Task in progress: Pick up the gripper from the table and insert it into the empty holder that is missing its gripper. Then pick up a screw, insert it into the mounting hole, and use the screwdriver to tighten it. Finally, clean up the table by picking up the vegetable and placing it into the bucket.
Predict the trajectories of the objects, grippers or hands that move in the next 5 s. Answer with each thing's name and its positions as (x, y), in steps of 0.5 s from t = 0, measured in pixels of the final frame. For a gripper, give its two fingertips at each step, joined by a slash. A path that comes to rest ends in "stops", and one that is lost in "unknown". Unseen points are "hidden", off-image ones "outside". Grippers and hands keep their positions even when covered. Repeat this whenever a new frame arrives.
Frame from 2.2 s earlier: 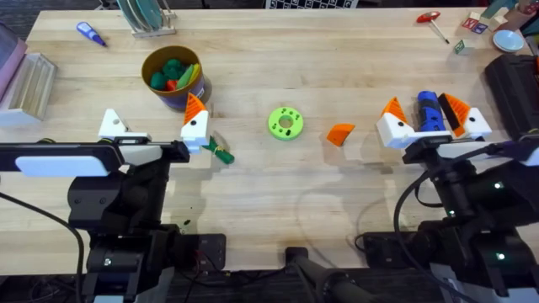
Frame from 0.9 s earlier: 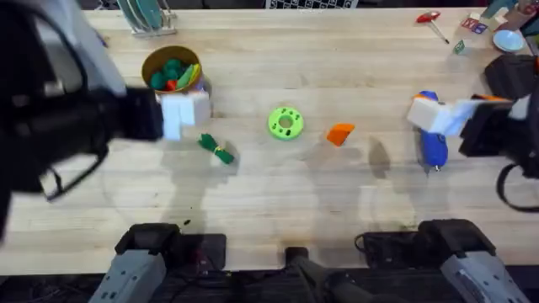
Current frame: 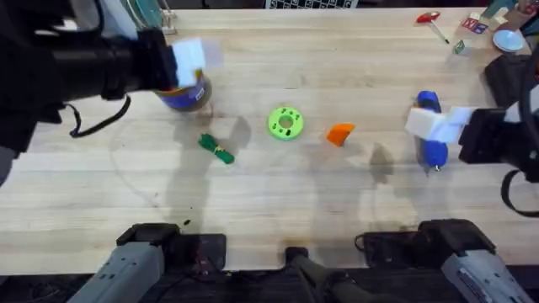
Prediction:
robot's left gripper: (170, 62)/(214, 53) (192, 90)/(222, 54) (196, 18)/(243, 11) (222, 71)/(267, 95) (236, 102)/(274, 130) (252, 121)/(285, 151) (252, 121)/(285, 151) (253, 122)/(286, 152) (270, 136)/(296, 176) stops
robot's right gripper: (416, 112)/(467, 113) (409, 150)/(458, 150) (409, 150)/(458, 150) (409, 150)/(458, 150) (409, 150)/(458, 150) (409, 150)/(458, 150) (409, 150)/(458, 150) (409, 150)/(458, 150) (403, 129)/(448, 131) (374, 124)/(412, 118) (342, 134)/(375, 116)

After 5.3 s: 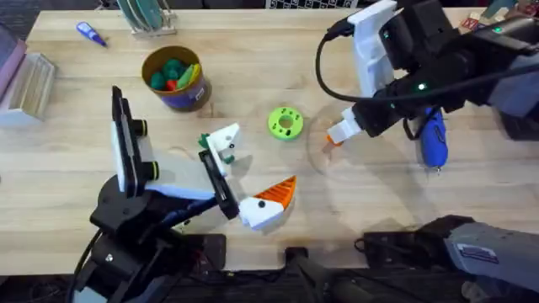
orange ribbed gripper finger: (340, 134) (340, 134) (339, 134) (353, 102) (324, 100) (283, 130) (262, 139) (255, 140) (249, 137) (243, 135) (237, 132)
robot's left gripper: (271, 137)/(297, 178) (271, 137)/(297, 178) (271, 137)/(297, 178) (271, 137)/(297, 178) (271, 137)/(297, 178) (271, 137)/(297, 178) (271, 137)/(297, 178) (271, 137)/(297, 177) (268, 135)/(295, 173) (269, 135)/(295, 174) (262, 129)/(291, 164)
robot's right gripper: (337, 132)/(362, 116) (340, 131)/(355, 121) (343, 132)/(348, 129) (360, 101)/(360, 101) (332, 102)/(332, 102) (297, 129)/(297, 129) (280, 135)/(280, 135) (272, 136)/(272, 136) (265, 134)/(265, 134) (249, 135)/(249, 135) (239, 128)/(239, 128)

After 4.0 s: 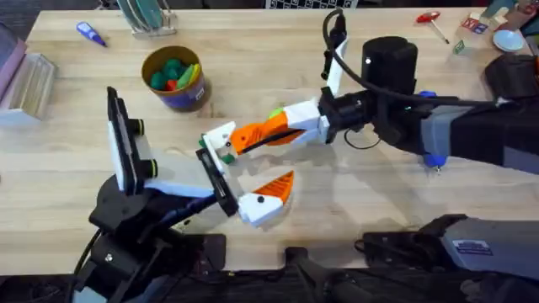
orange ribbed gripper finger: (249, 137) (243, 135) (237, 132) (240, 132) (247, 141) stops
robot's right gripper: (265, 134)/(265, 134) (249, 135)/(249, 135) (239, 128)/(239, 128) (232, 125)/(239, 133) (225, 129)/(237, 140) (267, 74)/(275, 90) (292, 89)/(319, 88) (286, 124)/(315, 110) (278, 134)/(302, 120) (279, 137)/(292, 128) (284, 135)/(291, 130)

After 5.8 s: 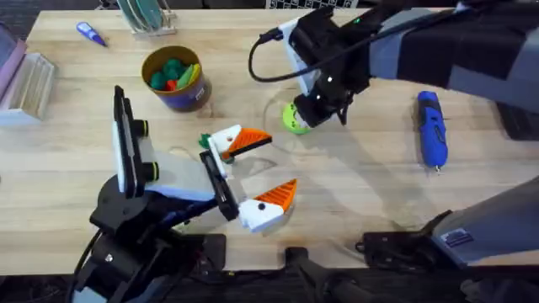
small black screw: hidden hidden (286, 86) (248, 112) hidden hidden hidden hidden hidden hidden hidden
robot's right gripper: (309, 122)/(309, 122) (311, 100)/(311, 100) (295, 71)/(295, 71) (247, 108)/(247, 108) (232, 122)/(232, 122) (232, 131)/(232, 131) (232, 135)/(232, 135) (227, 131)/(227, 131) stops

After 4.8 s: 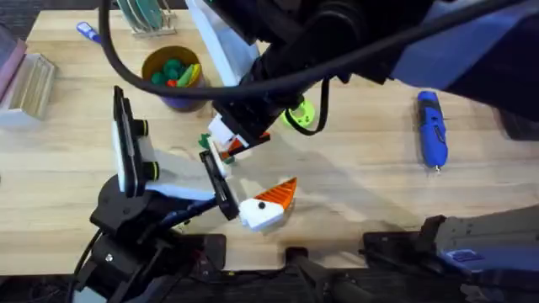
orange ribbed gripper finger: (245, 140) (246, 140) (246, 140) (246, 139) (246, 139) (254, 151) stops
small black screw: hidden hidden hidden (229, 138) (229, 139) (235, 152) stops
robot's left gripper: (271, 138)/(297, 179) (272, 139)/(297, 180) (272, 138)/(297, 179) (272, 138)/(297, 179) (269, 135)/(296, 175) (279, 150)/(279, 150) stops
robot's right gripper: (225, 132)/(225, 132) (220, 141)/(232, 130) (227, 139)/(263, 110) (269, 133)/(307, 107) (319, 164)/(354, 143) (327, 165)/(361, 144) (333, 154)/(372, 140) (404, 113)/(448, 122) (425, 107)/(467, 113) (414, 111)/(454, 113) (411, 114)/(446, 112)

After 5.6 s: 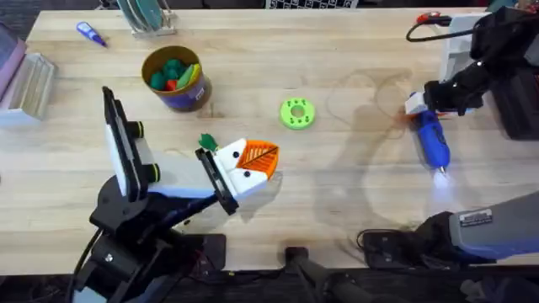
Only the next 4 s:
blue electric screwdriver: (430, 130) (430, 130) (443, 116) (437, 99) (384, 74) (316, 47) (267, 47) (251, 61) (240, 67)
robot's right gripper: (415, 116)/(431, 115) (421, 116)/(428, 115) (436, 107)/(442, 107) (443, 75)/(449, 75) (385, 47)/(390, 46) outside (255, 4)/outside (238, 16)/(242, 11) (221, 27)/(225, 22)

